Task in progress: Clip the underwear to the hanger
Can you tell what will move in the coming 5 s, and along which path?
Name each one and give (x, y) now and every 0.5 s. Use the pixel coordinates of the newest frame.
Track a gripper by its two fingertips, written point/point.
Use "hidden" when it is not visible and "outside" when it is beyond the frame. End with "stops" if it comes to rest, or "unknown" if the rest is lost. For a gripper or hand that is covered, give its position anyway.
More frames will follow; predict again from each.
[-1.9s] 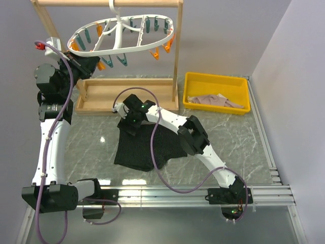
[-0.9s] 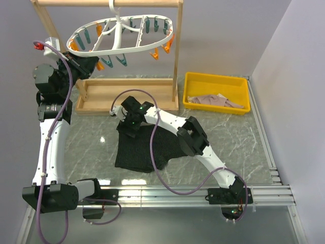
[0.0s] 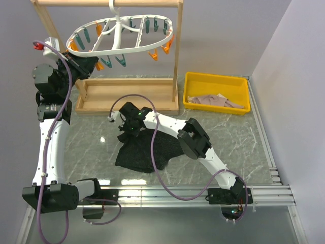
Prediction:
black striped underwear: (147, 148) (140, 132) (136, 112) (130, 103) (126, 100) (124, 99) (123, 101) (122, 103) (121, 101) (120, 99) (119, 97)
robot's right gripper: (132, 136)/(132, 136) (130, 116)/(130, 116) (130, 92)/(130, 92) (127, 78)/(127, 78) (122, 75)/(122, 75) (119, 79)/(119, 79) (117, 77)/(117, 77) (116, 78)/(116, 78) (115, 76)/(115, 76) (112, 68)/(112, 68) (112, 67)/(112, 67)

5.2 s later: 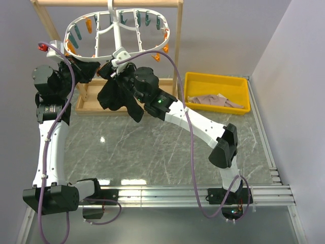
black striped underwear: (118, 95) (119, 96) (119, 96) (119, 97) (119, 96) (119, 95) (117, 98) (113, 102) stops
robot's left gripper: (98, 63)/(98, 63) (97, 63)/(98, 63) (97, 64)/(99, 64) (96, 65)/(100, 64) (93, 67)/(101, 65) (87, 63)/(99, 61) (87, 70)/(98, 67) (87, 84)/(99, 79) (89, 96)/(101, 91) (103, 107)/(114, 103) (107, 103)/(107, 103)
robot's right gripper: (112, 65)/(112, 65) (112, 65)/(112, 65) (112, 66)/(112, 66) (112, 67)/(112, 67) (112, 66)/(112, 66) (113, 66)/(113, 66) (110, 71)/(110, 71) (109, 88)/(114, 84) (109, 104)/(115, 96) (133, 97)/(138, 94) (138, 96)/(143, 95)

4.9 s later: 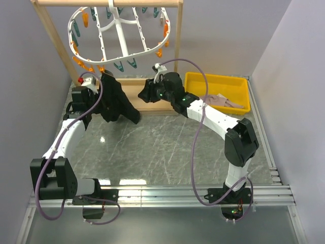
robot's left gripper: (109, 104)/(110, 104) (100, 102)/(100, 102) (108, 98)/(108, 98) (112, 92)/(112, 92) (110, 92)/(110, 92) (110, 92)/(110, 92) (111, 90)/(111, 90) (112, 90)/(112, 90) (111, 88)/(111, 88) stops
robot's right gripper: (139, 95)/(144, 94) (131, 95)/(136, 96) (129, 100)/(132, 101) (116, 118)/(118, 120) (127, 98)/(127, 101) (131, 100)/(133, 107) (125, 107)/(127, 118) (125, 105)/(125, 106) (133, 103)/(132, 112) (127, 110)/(126, 119) (126, 107)/(126, 107)

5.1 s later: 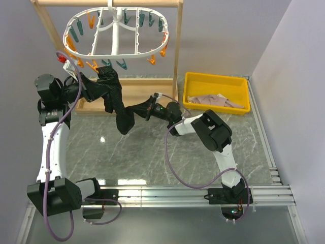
black striped underwear: (115, 100) (119, 95) (127, 98) (134, 101) (131, 103) (130, 105) (132, 107) (123, 104) stops
robot's left gripper: (111, 88)/(111, 88) (105, 90)/(106, 90) (109, 104)/(111, 104) (110, 118)/(114, 118) (130, 117)/(130, 117) (139, 104)/(139, 103) (134, 104)/(135, 103) (122, 107)/(126, 106) (116, 103)/(121, 102) (116, 102)/(121, 102) (115, 100)/(121, 103)
robot's right gripper: (130, 107)/(130, 107) (145, 96)/(145, 96) (146, 101)/(146, 101) (146, 106)/(146, 106) (144, 113)/(144, 113) (132, 136)/(132, 136) (135, 127)/(135, 127) (135, 123)/(135, 123) (131, 124)/(133, 123) (133, 125)/(136, 122) (142, 119)/(148, 115)

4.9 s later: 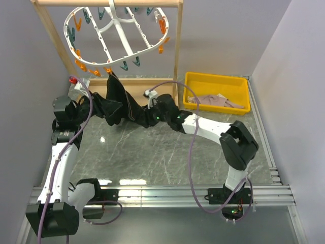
white oval clip hanger: (116, 35) (119, 35) (118, 35) (120, 35) (119, 35) (118, 35) (122, 35) (125, 35) (124, 35) (123, 35) (126, 35)
robot's left gripper: (116, 101)/(121, 103) (127, 94)/(134, 100) (138, 78)/(147, 82) (135, 72)/(144, 76) (135, 66)/(143, 69) (136, 62)/(141, 63) (136, 63)/(139, 64) (136, 65)/(139, 67) (136, 66)/(139, 68) (137, 67)/(139, 68) (135, 69)/(141, 73)
robot's right gripper: (138, 122)/(142, 119) (151, 93)/(158, 89) (159, 74)/(168, 70) (160, 72)/(170, 69) (159, 73)/(168, 68) (159, 73)/(167, 69) (151, 65)/(159, 61) (135, 68)/(144, 61) (129, 66)/(138, 59) (127, 64)/(131, 61) (129, 61)/(131, 60)

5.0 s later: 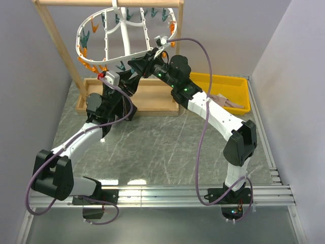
black striped underwear: (118, 103) (118, 103) (118, 103) (119, 103) (121, 103) (122, 103) (122, 103) (121, 102) (122, 103) (124, 103) (125, 104)
robot's left gripper: (135, 69)/(141, 73) (131, 89)/(138, 99) (133, 104)/(131, 117) (130, 108)/(122, 121) (136, 108)/(125, 118) (134, 108)/(122, 117) (135, 107)/(124, 116) (133, 111)/(128, 115) (135, 109)/(135, 109) (134, 114)/(134, 114) (135, 112)/(135, 112)

